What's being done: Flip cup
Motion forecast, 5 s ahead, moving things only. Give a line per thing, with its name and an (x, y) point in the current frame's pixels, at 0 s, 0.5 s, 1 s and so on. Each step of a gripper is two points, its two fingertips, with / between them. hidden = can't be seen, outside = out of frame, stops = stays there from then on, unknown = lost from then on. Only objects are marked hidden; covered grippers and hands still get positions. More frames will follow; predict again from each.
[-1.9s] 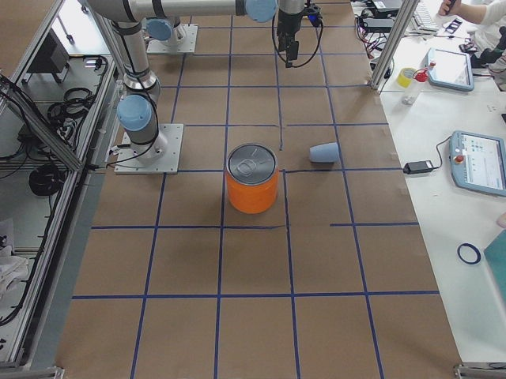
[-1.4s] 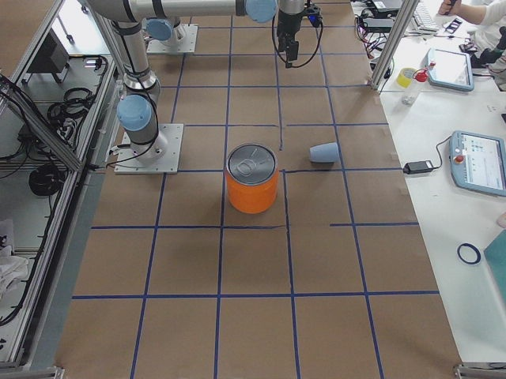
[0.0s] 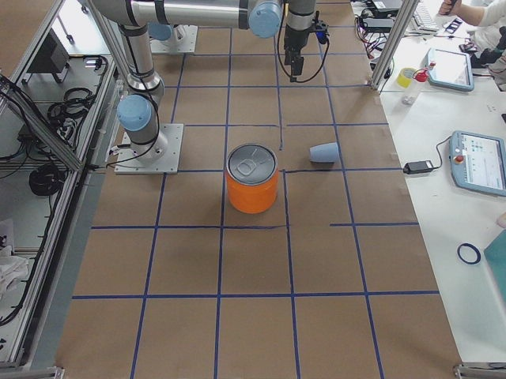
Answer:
light blue cup: (324, 153) (324, 153) (324, 153) (324, 153) (324, 153) (325, 151) (330, 145) (329, 121) (320, 92) (307, 75) (293, 65)
robot's right gripper: (287, 65)/(292, 81) (304, 100)/(306, 116) (320, 123)/(323, 139) (323, 141)/(325, 157) (322, 146)/(324, 162) (324, 148)/(326, 164) (328, 149)/(331, 162) (332, 119)/(336, 131) (315, 82)/(325, 90) (299, 69)/(313, 70) (286, 67)/(300, 64)

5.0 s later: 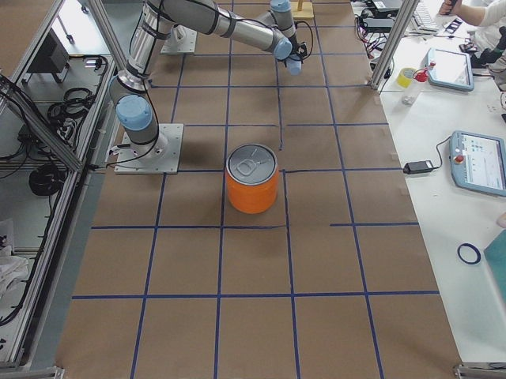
robot's left gripper: outside outside outside outside outside (280, 1)/(281, 3) (291, 30)/(293, 27) (288, 52)/(290, 44) (289, 60)/(290, 51) (293, 57)/(293, 54) (298, 49)/(298, 49)
robot's right gripper: (286, 67)/(300, 64) (283, 70)/(297, 67) (282, 70)/(296, 66) (280, 68)/(296, 64) (279, 60)/(297, 58) (292, 64)/(309, 67) (301, 63)/(312, 75) (292, 61)/(296, 76) (292, 59)/(293, 75) (284, 57)/(286, 73) (284, 58)/(286, 73)

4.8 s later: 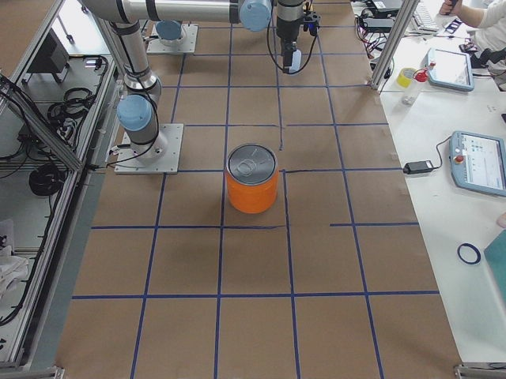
light blue cup: (294, 61) (297, 49) (300, 37) stops
robot's left gripper: (295, 53)/(295, 52) (310, 39)/(310, 38) (311, 29)/(311, 29) (304, 25)/(304, 25) (306, 25)/(305, 27) (306, 10)/(305, 20) outside outside outside stops

